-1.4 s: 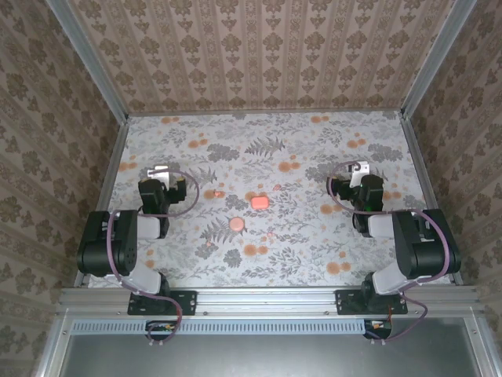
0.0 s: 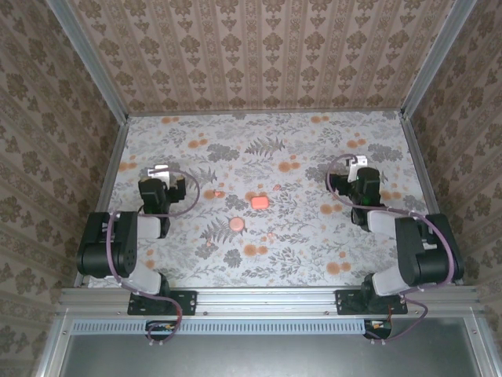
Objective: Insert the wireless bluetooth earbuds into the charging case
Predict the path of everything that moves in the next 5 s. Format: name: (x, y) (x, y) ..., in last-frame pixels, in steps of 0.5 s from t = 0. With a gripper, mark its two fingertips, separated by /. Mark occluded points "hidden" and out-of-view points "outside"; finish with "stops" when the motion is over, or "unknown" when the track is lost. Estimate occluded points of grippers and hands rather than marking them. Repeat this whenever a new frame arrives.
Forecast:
round pink charging case: (236, 224) hidden hidden hidden hidden (236, 224) hidden hidden (253, 222) stops
robot's left gripper: (151, 180)/(177, 179) (172, 153)/(196, 156) (221, 199)/(239, 210) (226, 213)/(241, 224) (226, 214)/(242, 223) (228, 219)/(242, 228) (229, 222)/(239, 228) (234, 219)/(243, 226) (248, 220)/(254, 228) (252, 215)/(258, 225) (254, 212)/(259, 223)
robot's right gripper: (332, 173)/(358, 171) (307, 171)/(335, 173) (284, 219)/(309, 220) (282, 217)/(305, 216) (288, 219)/(309, 217) (285, 224)/(306, 222) (285, 224)/(306, 222) (281, 227)/(300, 226) (273, 214)/(289, 215) (271, 201)/(284, 200) (267, 206)/(276, 203)

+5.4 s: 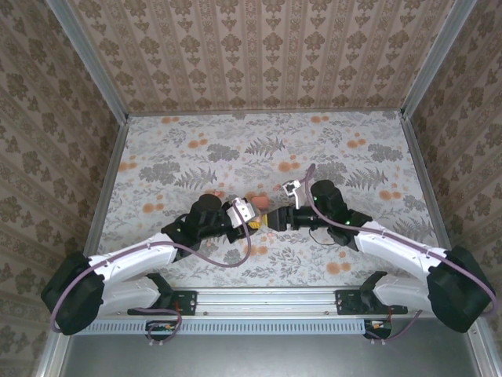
round pink charging case: (256, 218) (255, 216) (258, 217) (268, 214) (277, 218) (273, 230) (267, 233) (268, 232) (270, 223) (271, 220) (271, 217)
robot's left gripper: (253, 211)/(258, 222) (253, 210)/(258, 222) (253, 211)/(258, 222) (258, 208)/(264, 227) (263, 217)/(265, 235) (264, 225)/(264, 239) (266, 231)/(265, 241) (265, 230)/(265, 234) (266, 222)/(266, 226) (267, 217)/(268, 221) (267, 217)/(268, 221)
robot's right gripper: (263, 219)/(272, 215) (254, 216)/(262, 214) (254, 217)/(257, 216) (274, 212)/(277, 210) (283, 223)/(283, 219) (276, 238)/(275, 234) (272, 237)/(271, 233) (275, 235)/(274, 221) (281, 230)/(282, 213) (276, 230)/(275, 216) (274, 226)/(274, 215)

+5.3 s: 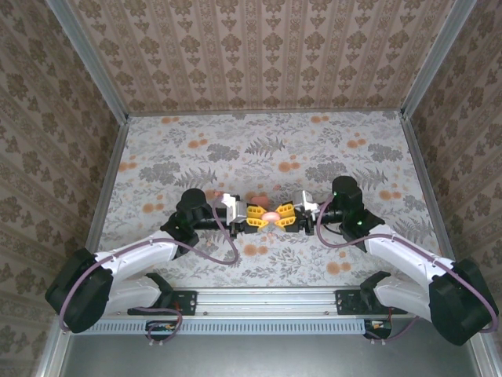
round pink charging case: (271, 217) (271, 225) (270, 232) (268, 231) (268, 229) (266, 224) (257, 217) (242, 214) (226, 211) (217, 209) (218, 210)
robot's left gripper: (267, 217)/(268, 221) (266, 222)/(267, 238) (264, 226)/(265, 240) (266, 229)/(266, 239) (266, 231)/(266, 236) (267, 228)/(267, 233) (253, 217)/(254, 222) (236, 212)/(239, 215) (220, 213)/(223, 216) stops
robot's right gripper: (274, 222)/(273, 217) (279, 224)/(278, 219) (276, 236)/(275, 233) (272, 233)/(271, 229) (270, 235)/(269, 223) (277, 219)/(278, 207) (281, 212)/(284, 201) (275, 219)/(279, 211) (265, 232)/(269, 224) (268, 238)/(272, 231) (270, 236)/(271, 233)

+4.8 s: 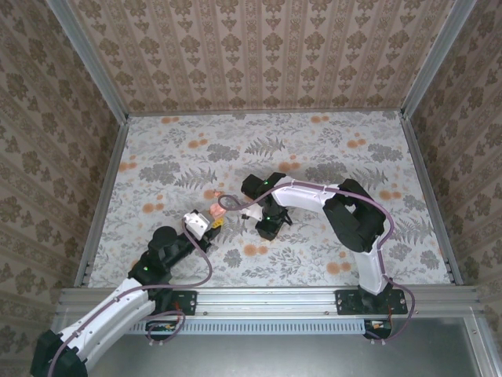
round pink charging case: (217, 210) (219, 210) (233, 214) (244, 207) (256, 200) (258, 197) stops
pink earbud: hidden hidden hidden hidden (271, 188) (267, 189) (261, 191) (260, 191) (259, 191) (259, 193) (260, 195)
robot's left gripper: (217, 214)/(221, 218) (218, 215)/(222, 218) (232, 220)/(234, 223) (249, 209)/(251, 212) (257, 206)/(259, 209) (261, 202)/(263, 205) stops
robot's right gripper: (269, 237)/(272, 232) (270, 235)/(271, 232) (275, 220)/(276, 218) (279, 202)/(280, 201) (274, 189)/(276, 188) (265, 188)/(266, 187) (263, 190)/(264, 189) (261, 193)/(262, 191) (261, 194)/(262, 192) stops

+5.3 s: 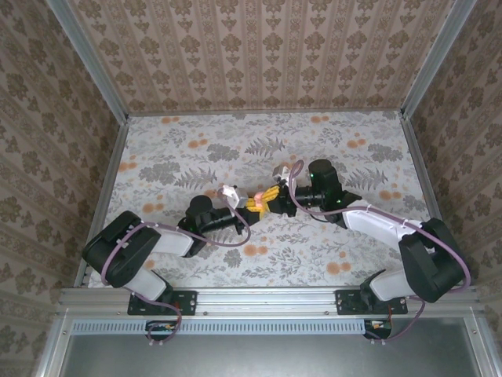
robot's right gripper: (261, 202)/(262, 198) (265, 206)/(266, 199) (267, 203)/(270, 191) (275, 199)/(283, 194) (266, 203)/(276, 201) (262, 199)/(272, 198) (264, 195)/(274, 195) (264, 193)/(273, 192) (263, 196)/(275, 195) (263, 200)/(272, 199) (264, 199)/(269, 198)

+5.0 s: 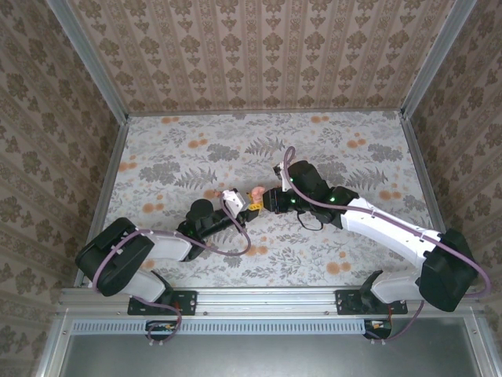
round pink charging case: (258, 195) (259, 195) (260, 198) (264, 202) (267, 204) (266, 204) (266, 204) stops
pink earbud: (259, 194) (259, 194) (261, 197) (264, 202) (267, 203) (266, 203) (266, 203) stops
robot's left gripper: (259, 199)/(262, 203) (259, 199)/(261, 203) (262, 203)/(264, 207) (266, 208)/(267, 213) stops
robot's right gripper: (264, 199)/(269, 198) (264, 198)/(268, 197) (267, 202)/(271, 200) (271, 208)/(274, 205) (274, 209)/(276, 205) (273, 210)/(276, 204) (277, 206)/(281, 198) (273, 202)/(276, 199) stops

